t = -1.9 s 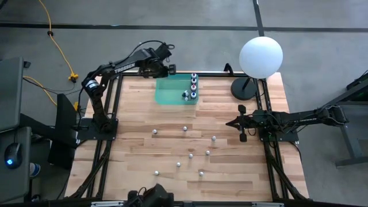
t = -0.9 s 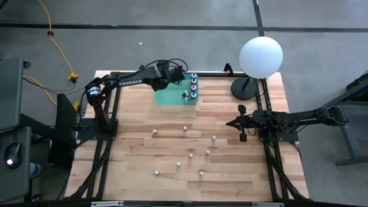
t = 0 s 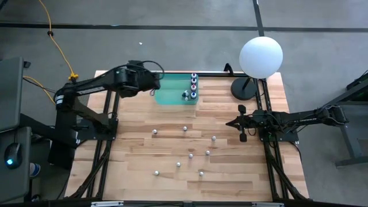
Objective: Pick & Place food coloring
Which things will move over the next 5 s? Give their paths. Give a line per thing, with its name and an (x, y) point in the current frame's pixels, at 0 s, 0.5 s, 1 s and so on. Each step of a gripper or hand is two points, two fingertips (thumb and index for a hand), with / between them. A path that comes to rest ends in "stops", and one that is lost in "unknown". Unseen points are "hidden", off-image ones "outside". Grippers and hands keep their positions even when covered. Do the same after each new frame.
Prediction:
left gripper: (152, 86)/(151, 88) (139, 87)/(137, 89) (135, 90)/(133, 92) (134, 96)/(132, 98) (136, 104)/(135, 107) (142, 112)/(141, 116) (148, 120)/(148, 124) (151, 123)/(150, 127) (153, 126)/(152, 131) (155, 129)/(154, 134) (156, 129)/(154, 134)

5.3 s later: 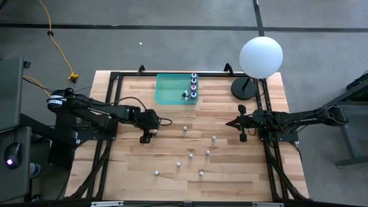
white-capped food coloring bottle: (155, 132) (155, 132) (155, 132) (160, 128) (165, 109) (162, 92) hidden hidden hidden hidden hidden
left gripper: (156, 129)/(155, 135) (156, 130)/(155, 133) (157, 130)/(156, 133) (161, 126)/(161, 129) (166, 107)/(167, 110) (164, 90)/(164, 93) (167, 79)/(168, 82) (175, 78)/(176, 81) (182, 85)/(181, 88) (184, 88)/(183, 91) (185, 88)/(182, 91)
human hand with ring: outside outside outside outside outside outside (146, 203)/(145, 198) (161, 201)/(158, 197) (175, 200)/(171, 197) (178, 201)/(173, 198) (178, 201)/(174, 198)

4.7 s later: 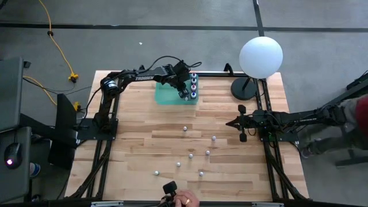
left gripper: (185, 88)/(183, 91) (185, 88)/(182, 91) (186, 85)/(182, 88) (184, 76)/(180, 80) (185, 77)/(181, 80) (197, 100)/(194, 104) (209, 124)/(206, 128) (211, 128)/(208, 133) (213, 133)/(211, 138) (214, 134)/(211, 139) (214, 135)/(212, 140)

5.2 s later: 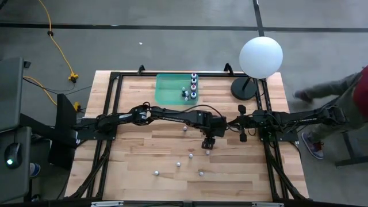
left gripper: (214, 136)/(212, 141) (214, 136)/(212, 141) (214, 136)/(212, 141) (214, 136)/(212, 141) (214, 136)/(212, 141) (214, 136)/(212, 141) (214, 137)/(213, 141) (213, 134)/(211, 138) (204, 118)/(203, 122) (194, 102)/(193, 105) (188, 93)/(186, 96)

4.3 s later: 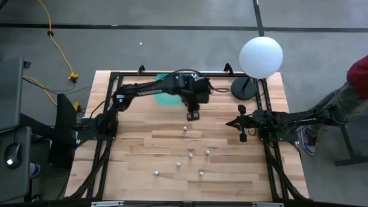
left gripper: (197, 106)/(196, 109) (190, 97)/(189, 100) (183, 87)/(181, 90) (177, 78)/(174, 81) (182, 81)/(179, 83) (185, 84)/(183, 86) (186, 84)/(182, 87) (186, 81)/(183, 84) (182, 69)/(178, 73) (179, 82)/(176, 86) (179, 106)/(176, 111)
human hand with ring: outside outside outside (165, 189)/(160, 187) (174, 188)/(170, 186) (181, 188)/(176, 186) (181, 188)/(176, 186) (177, 188)/(174, 186) (161, 200)/(158, 197) outside outside

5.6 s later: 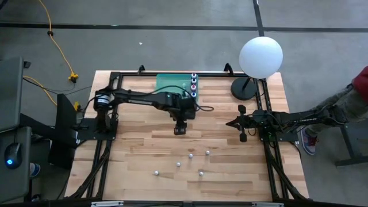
left gripper: (185, 121)/(183, 125) (186, 125)/(183, 129) (186, 126)/(184, 131) (186, 127)/(184, 131) (186, 127)/(184, 131) (185, 126)/(184, 129) (183, 118)/(182, 121) (176, 100)/(175, 103) (169, 81)/(167, 83) (174, 76)/(172, 78) (181, 77)/(178, 79)
human hand with ring: outside outside outside outside outside outside outside outside (154, 206)/(151, 205) (163, 189)/(158, 187) (175, 182)/(171, 180)

